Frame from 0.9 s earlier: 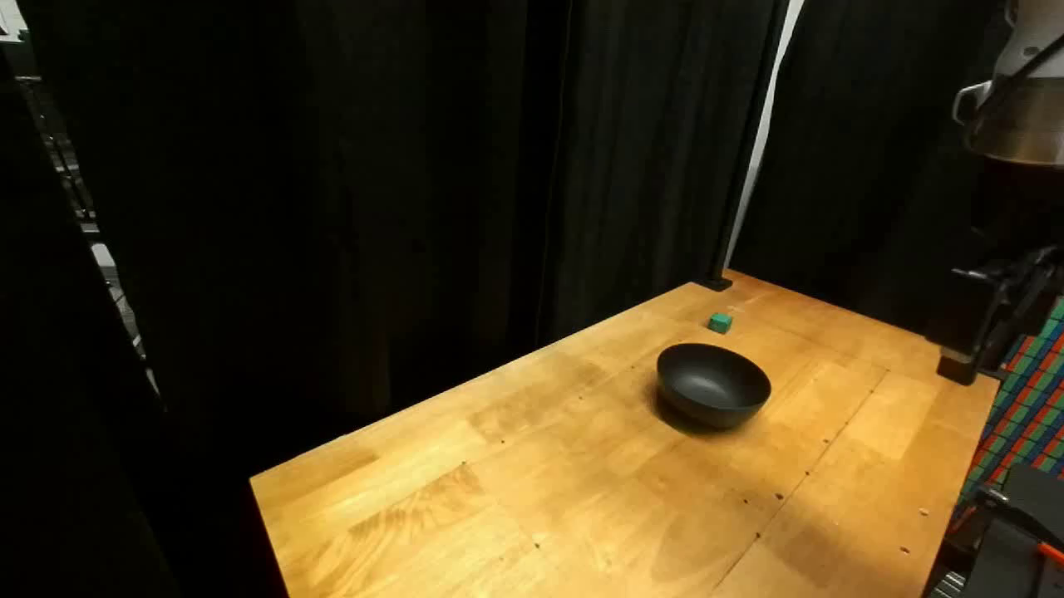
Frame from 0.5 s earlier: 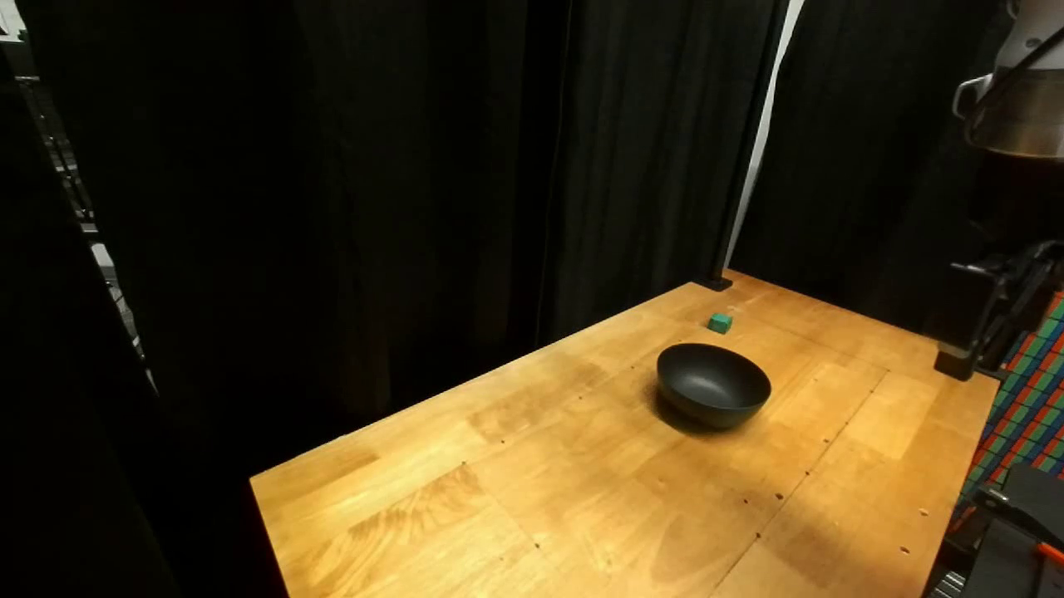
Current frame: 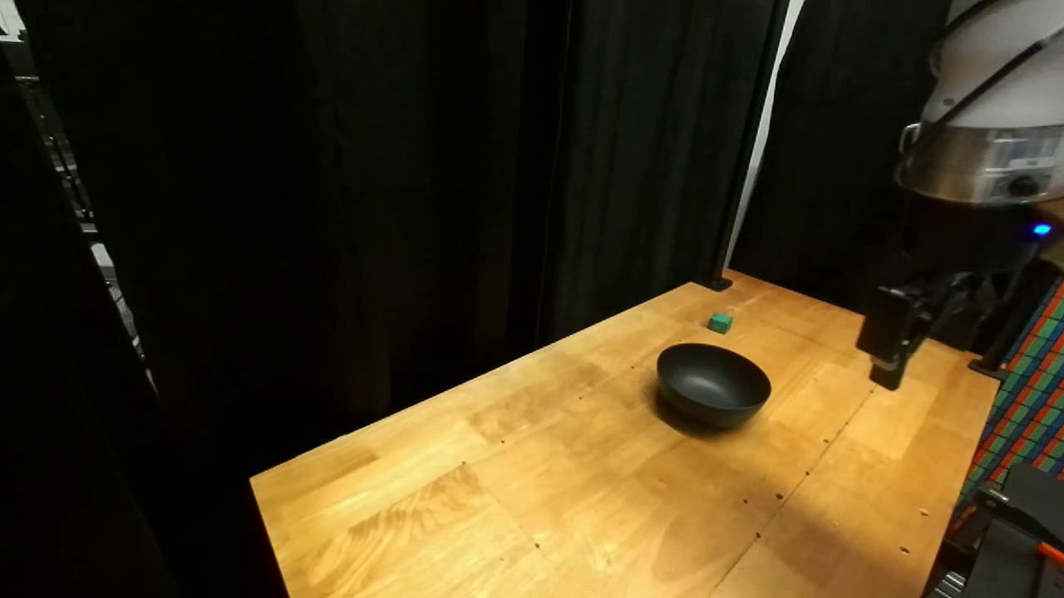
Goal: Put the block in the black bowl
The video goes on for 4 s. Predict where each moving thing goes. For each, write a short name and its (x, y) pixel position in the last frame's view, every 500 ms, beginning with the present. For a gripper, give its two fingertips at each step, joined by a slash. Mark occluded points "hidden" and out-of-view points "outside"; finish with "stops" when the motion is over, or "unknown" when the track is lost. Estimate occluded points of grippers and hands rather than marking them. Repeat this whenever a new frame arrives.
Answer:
green block: (720, 322) (720, 322) (720, 322) (720, 322) (719, 322) (717, 322) (709, 316) (699, 300) (693, 291)
gripper: (947, 344)/(884, 381) (813, 334)/(752, 347) (763, 307)/(709, 307) (744, 298)/(699, 291) (743, 310)/(701, 302) (741, 324)/(702, 316) (722, 325)/(704, 321) (702, 293)/(683, 288) (719, 321)/(696, 317)

